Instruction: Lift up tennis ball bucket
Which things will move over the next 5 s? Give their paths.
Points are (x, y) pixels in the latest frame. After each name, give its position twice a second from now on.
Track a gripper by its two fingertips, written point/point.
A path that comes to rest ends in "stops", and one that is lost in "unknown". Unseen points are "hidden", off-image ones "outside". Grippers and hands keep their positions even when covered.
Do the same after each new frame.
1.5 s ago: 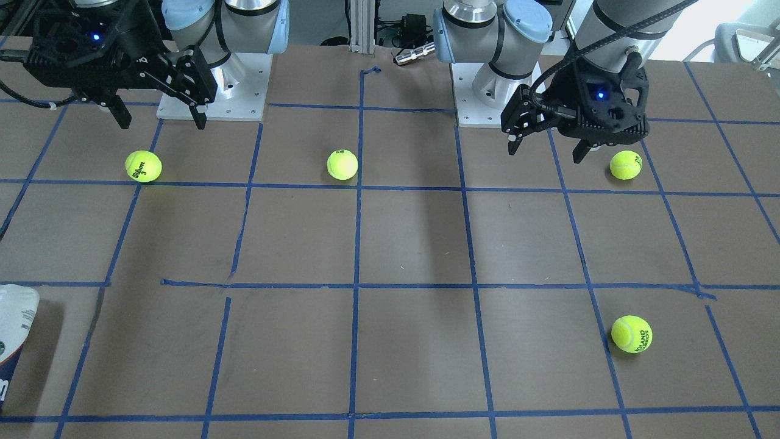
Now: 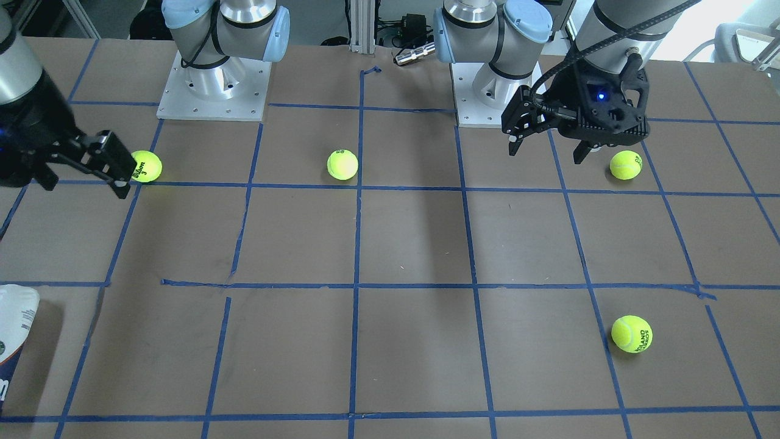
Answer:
white and blue tennis ball can: (2, 344) (2, 344) (2, 344) (2, 344) (2, 344) (2, 344) (2, 344) (3, 344) (4, 344) (6, 343) (78, 342)
robot's left gripper: (572, 160)/(513, 153) (572, 160)/(513, 153) (573, 160)/(513, 153) (572, 160)/(513, 154) (573, 161)/(514, 154) (573, 161)/(514, 154) (574, 161)/(515, 154) (580, 162)/(521, 156) (585, 166)/(526, 162) (595, 176)/(537, 174) (592, 184)/(536, 181)
robot's right gripper: (91, 213)/(25, 204) (7, 299)/outside outside (8, 341)/outside (17, 348)/outside (20, 352)/outside (27, 351)/outside (31, 350)/outside (26, 349)/outside (47, 342)/(15, 347) (117, 335)/(88, 343)

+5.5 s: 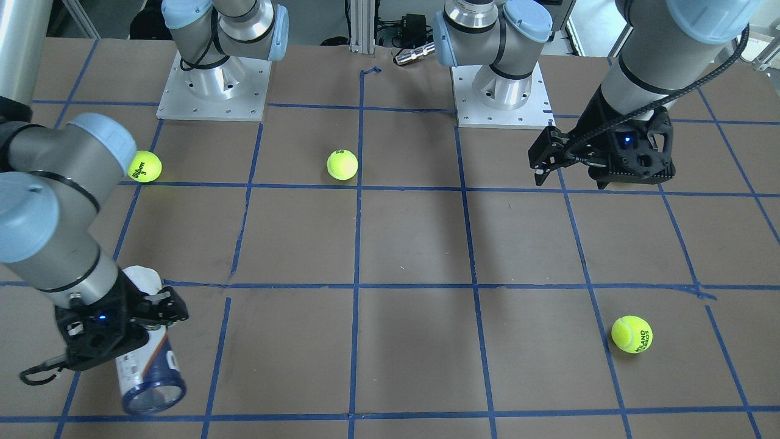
white and blue tennis ball can: (147, 341) (231, 317) (315, 292) (381, 276) (396, 282) (399, 288) (402, 293) stops
robot's left gripper: (607, 185)/(551, 183) (621, 187)/(567, 188) (624, 183)/(570, 184) (624, 186)/(570, 188) (625, 186)/(571, 187) (627, 186)/(572, 187) (624, 188)/(570, 189) (620, 189)/(567, 190) (620, 191)/(567, 192) (573, 230)/(528, 226) (527, 281)/(490, 273)
robot's right gripper: (222, 332)/(196, 347) (306, 314)/(289, 333) (358, 288)/(351, 308) (385, 272)/(381, 291) (396, 281)/(394, 301) (401, 281)/(398, 309) (407, 270)/(403, 306) (407, 265)/(402, 300) (361, 246)/(344, 287) (276, 220)/(232, 259) (214, 185)/(147, 207)

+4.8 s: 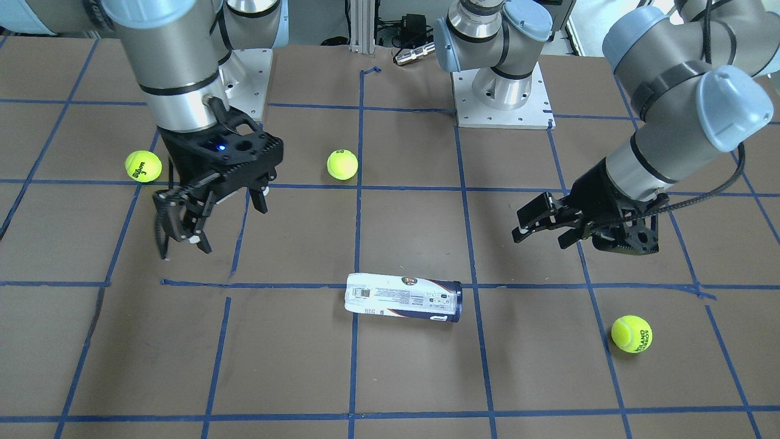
white and blue tennis ball can: (403, 298) (403, 298) (403, 298) (403, 298) (403, 298) (412, 302) (426, 310) (448, 319) (473, 327) (479, 333) (467, 336)
robot's left gripper: (544, 260)/(504, 253) (507, 305)/(474, 296) (476, 317)/(447, 308) (456, 309)/(430, 300) (451, 303)/(426, 296) (441, 302)/(427, 299) (453, 312)/(450, 312) (480, 325)/(480, 325) (486, 327)/(486, 327) (456, 332)/(456, 332) (433, 337)/(433, 337)
robot's right gripper: (236, 199)/(175, 228) (184, 151)/(111, 167) (163, 132)/(91, 134) (172, 112)/(104, 109) (187, 114)/(122, 108) (202, 132)/(139, 124) (201, 138)/(138, 131) (197, 140)/(133, 132) stops

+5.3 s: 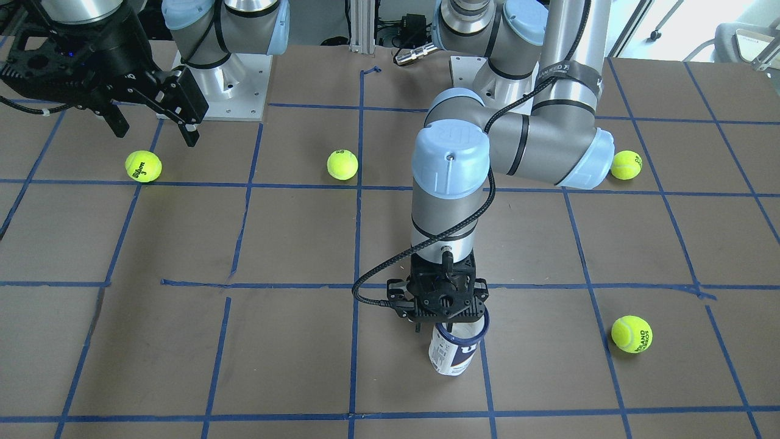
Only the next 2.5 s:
robot's left gripper: (441, 330)/(424, 330) (467, 308)/(410, 308) (479, 288)/(418, 289) (536, 266)/(473, 270) (579, 233)/(519, 235) (579, 200)/(520, 201)

